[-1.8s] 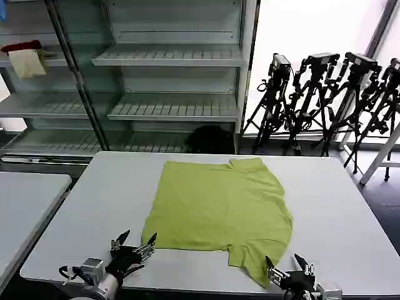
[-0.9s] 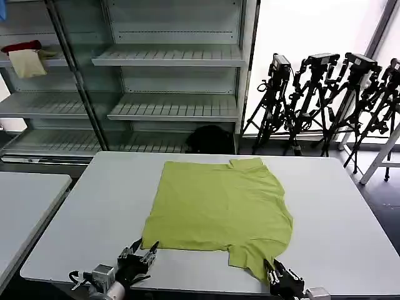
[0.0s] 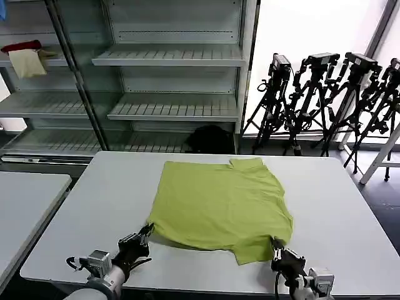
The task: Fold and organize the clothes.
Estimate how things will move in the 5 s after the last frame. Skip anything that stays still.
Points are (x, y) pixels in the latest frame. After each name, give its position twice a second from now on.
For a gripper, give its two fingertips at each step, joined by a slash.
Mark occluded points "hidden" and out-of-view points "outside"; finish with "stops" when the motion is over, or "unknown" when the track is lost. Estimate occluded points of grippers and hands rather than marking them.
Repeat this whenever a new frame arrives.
green T-shirt: (222, 208) (220, 196) (219, 191) (219, 191) (219, 191) (219, 191) (219, 191) (219, 191) (216, 196) (208, 207) (200, 217)
robot's left gripper: (152, 223)/(152, 223) (153, 206)/(153, 206) (156, 202)/(157, 202) (147, 198)/(168, 199) (144, 202)/(165, 204) (145, 208)/(166, 210) (156, 212)/(156, 212) (161, 212)/(161, 212) (159, 214)/(159, 214) (142, 224)/(142, 224) (120, 238)/(137, 239)
robot's right gripper: (271, 226)/(271, 226) (270, 199)/(270, 199) (268, 192)/(268, 192) (261, 189)/(282, 188) (268, 199)/(290, 198) (283, 212)/(285, 212) (284, 214)/(284, 214) (283, 212)/(283, 212) (280, 217)/(280, 217) (269, 230)/(269, 230) (259, 241)/(268, 239)

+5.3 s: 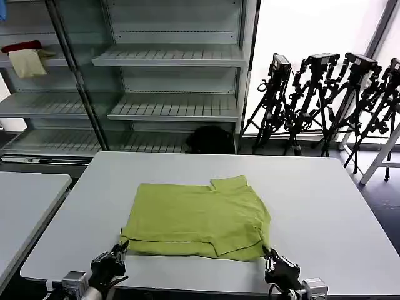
green T-shirt: (198, 219) (198, 220) (198, 220) (198, 220) (198, 220) (198, 220) (197, 218) (196, 217) (196, 218) (195, 226) (196, 231)
robot's left gripper: (114, 240)/(138, 241) (103, 229)/(129, 229) (119, 192)/(142, 193) (129, 180)/(149, 182) (130, 181)/(149, 184) (135, 183)/(150, 186) (145, 186)/(145, 186) (146, 185)/(146, 185) (142, 180)/(142, 180) (140, 198)/(140, 198) (135, 214)/(136, 214)
robot's right gripper: (252, 245)/(277, 241) (259, 230)/(285, 227) (245, 188)/(267, 186) (243, 174)/(262, 172) (240, 173)/(257, 172) (240, 179)/(243, 179) (241, 180)/(241, 180) (242, 177)/(242, 177) (245, 177)/(245, 177) (247, 198)/(247, 198) (248, 213)/(248, 213)

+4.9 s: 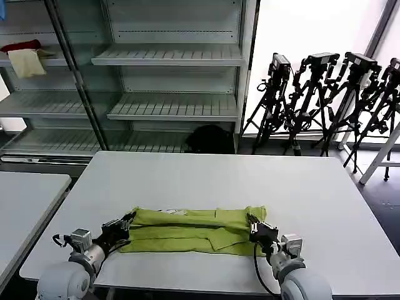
green T-shirt: (196, 231) (197, 232) (197, 232) (197, 232) (197, 232) (198, 232) (188, 231) (125, 222) (136, 223) (143, 226) (145, 227)
robot's left gripper: (135, 211)/(135, 211) (129, 215)/(144, 217) (123, 211)/(144, 214) (115, 215)/(137, 215) (127, 227)/(127, 227) (131, 229)/(131, 229) (121, 219)/(121, 219) (59, 191)/(59, 191) (99, 188)/(99, 188) (154, 206)/(154, 206) (161, 212)/(183, 221)
robot's right gripper: (248, 212)/(248, 212) (242, 217)/(264, 212) (252, 219)/(274, 212) (260, 188)/(284, 185) (270, 167)/(296, 166) (275, 161)/(300, 161) (279, 162)/(305, 163) (282, 168)/(307, 170) (286, 175)/(310, 176) stops

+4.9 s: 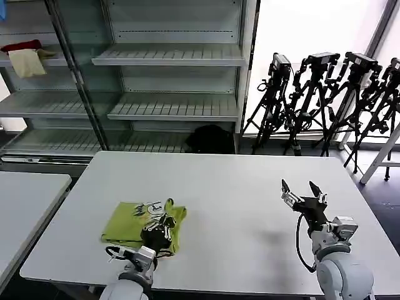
green T-shirt: (144, 227) (147, 227) (147, 227) (147, 227) (147, 227) (147, 227) (148, 227) (137, 223) (96, 207) (81, 200) (126, 212)
robot's left gripper: (166, 212)/(173, 215) (171, 219)/(192, 227) (172, 211)/(195, 216) (105, 192)/(129, 193) (98, 206)/(119, 206) (109, 216)/(121, 215) (121, 221)/(121, 221) (117, 217)/(117, 217) (66, 189)/(66, 189) (79, 180)/(79, 180) (163, 204)/(163, 205)
robot's right gripper: (284, 176)/(308, 177) (284, 175)/(308, 176) (283, 175)/(307, 176) (280, 175)/(304, 175) (280, 177)/(304, 177) (279, 178)/(303, 178) (281, 178)/(305, 179) (283, 180)/(307, 181) (287, 183)/(311, 184) (292, 189)/(316, 190) (294, 190)/(318, 192)

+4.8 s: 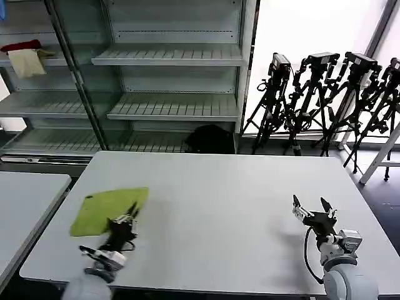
green T-shirt: (107, 212) (153, 211) (171, 211) (172, 212) (172, 212) (181, 211) (200, 209) (209, 209) stops
robot's left gripper: (136, 204)/(136, 204) (181, 197)/(201, 210) (197, 190)/(219, 200) (154, 173)/(179, 180) (108, 167)/(136, 171) (100, 171)/(128, 174) (103, 176)/(131, 179) (106, 178)/(133, 181) (104, 179)/(130, 180) (106, 178)/(131, 179) (102, 185)/(126, 184)
robot's right gripper: (295, 191)/(319, 193) (285, 190)/(308, 191) (257, 197)/(279, 197) (209, 205)/(228, 207) (197, 213)/(197, 213) (203, 213)/(203, 213) (224, 202)/(242, 206) (234, 201)/(254, 202) (280, 183)/(304, 181) (314, 180)/(339, 178) (318, 181)/(343, 178)

